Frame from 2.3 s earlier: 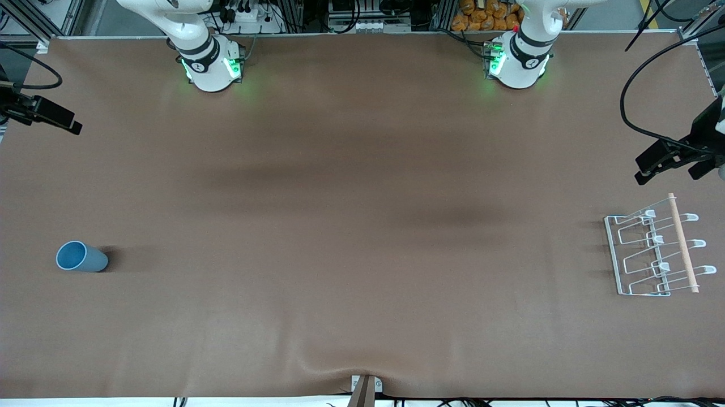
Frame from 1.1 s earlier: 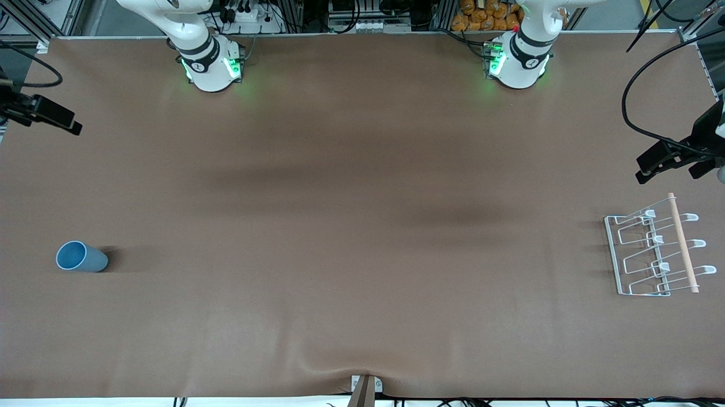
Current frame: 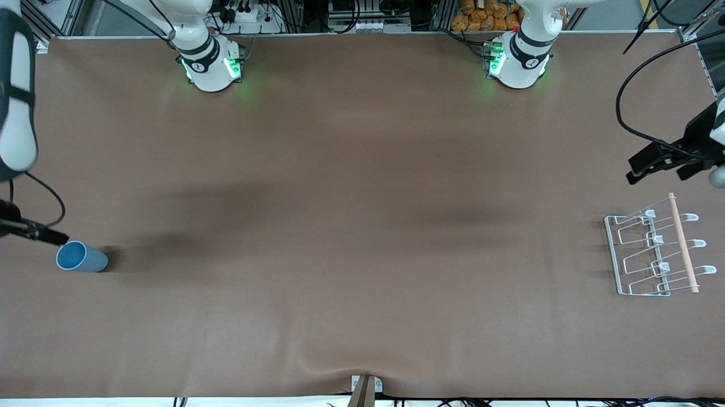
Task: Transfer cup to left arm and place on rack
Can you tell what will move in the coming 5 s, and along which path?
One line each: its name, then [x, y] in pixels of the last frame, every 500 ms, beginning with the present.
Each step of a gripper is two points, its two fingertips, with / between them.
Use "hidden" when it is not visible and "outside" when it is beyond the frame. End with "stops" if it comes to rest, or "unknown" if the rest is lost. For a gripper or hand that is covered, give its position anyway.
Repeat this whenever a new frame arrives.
blue cup: [82, 257] [82, 257] [82, 257] [82, 257] [85, 253] [107, 252] [174, 244] [252, 233] [325, 219] [383, 207] [388, 203]
robot's left gripper: [629, 182]/[675, 178] [595, 194]/[635, 192] [579, 196]/[617, 195] [562, 202]/[596, 201] [551, 204]/[583, 203] [540, 204]/[567, 204] [522, 202]/[545, 212] [504, 200]/[530, 230] [469, 204]/[494, 241] [429, 193]/[451, 233] [411, 185]/[432, 223]
robot's right gripper: [25, 228]/[63, 241] [59, 255]/[92, 266] [69, 255]/[100, 266] [81, 250]/[103, 258] [92, 253]/[94, 254] [111, 254]/[112, 255] [170, 247]/[171, 247] [244, 236]/[245, 237] [314, 224]/[314, 224] [375, 211]/[376, 212] [381, 209]/[381, 210]

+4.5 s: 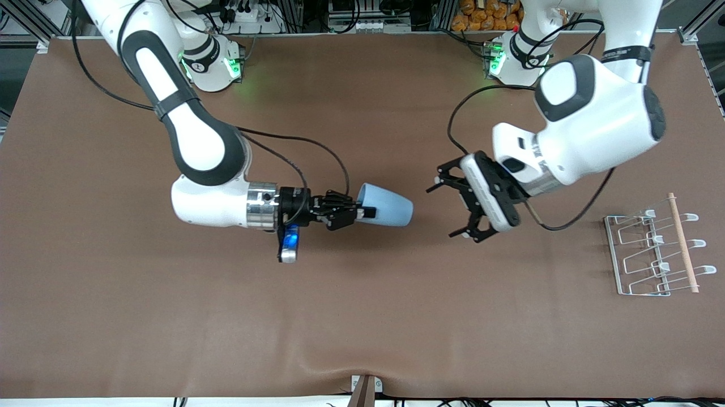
blue cup: [385, 207] [388, 203] [391, 201] [391, 202] [388, 205] [386, 209] [396, 210] [415, 213] [435, 215] [500, 222] [557, 223]
robot's left gripper: [428, 192]/[449, 233] [410, 185]/[431, 222] [391, 181]/[406, 218] [401, 190]/[410, 226] [394, 191]/[401, 226] [392, 205]/[399, 237] [394, 211]/[398, 235] [405, 212]/[410, 236] [445, 211]/[454, 236] [519, 212]/[530, 238] [576, 209]/[585, 234]
robot's right gripper: [376, 210]/[377, 211] [381, 209]/[381, 210] [383, 206]/[384, 207] [382, 208]/[383, 209] [381, 210]/[382, 211] [379, 214]/[379, 215] [379, 214]/[379, 215] [371, 205]/[373, 223] [300, 216]/[299, 239] [207, 222]/[210, 241] [133, 197]/[155, 212]

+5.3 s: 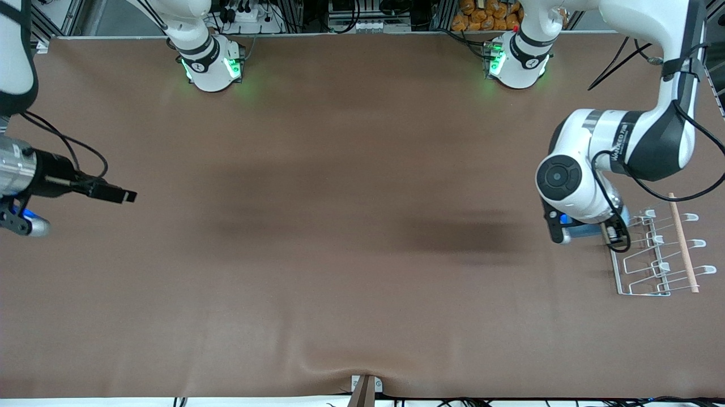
blue cup: [586, 223] [653, 217] [674, 213] [673, 207] [677, 204] [673, 203] [663, 206] [637, 221] [636, 223] hidden hidden
robot's left gripper: [613, 207]/[621, 232] [670, 206]/[677, 232] [691, 201]/[695, 227] [682, 193]/[689, 217] [687, 191]/[695, 215] [685, 190]/[693, 213] [676, 193]/[684, 215] [666, 193]/[676, 220] [667, 195]/[678, 226] [688, 202]/[706, 234] [668, 213]/[696, 245]
robot's right gripper: [104, 184]/[134, 197] [67, 157]/[107, 165] [31, 135]/[74, 137] stops

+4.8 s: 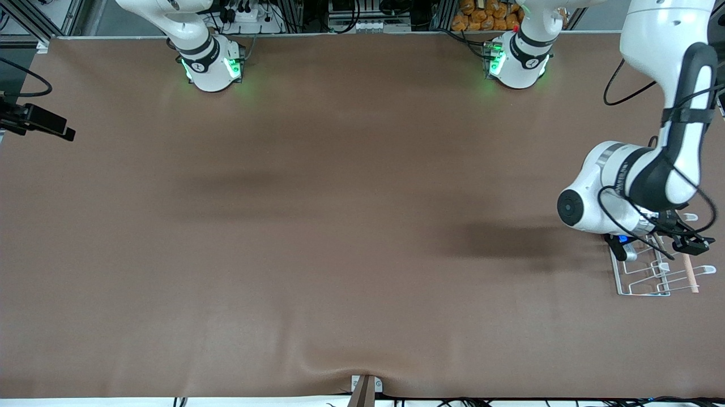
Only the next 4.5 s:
robot's left gripper: [685, 208]/[709, 241] [645, 217]/[675, 247] [618, 219]/[652, 248] [589, 232]/[629, 256] [596, 246]/[642, 262] [592, 235]/[636, 238] [596, 203]/[641, 203] [590, 180]/[635, 180] [589, 181]/[634, 181] [598, 181]/[646, 184]
robot's right gripper: [27, 130]/[71, 136] [26, 138]/[71, 142] [21, 139]/[67, 144] [5, 136]/[53, 142] [2, 137]/[51, 144] outside/[43, 144] stops

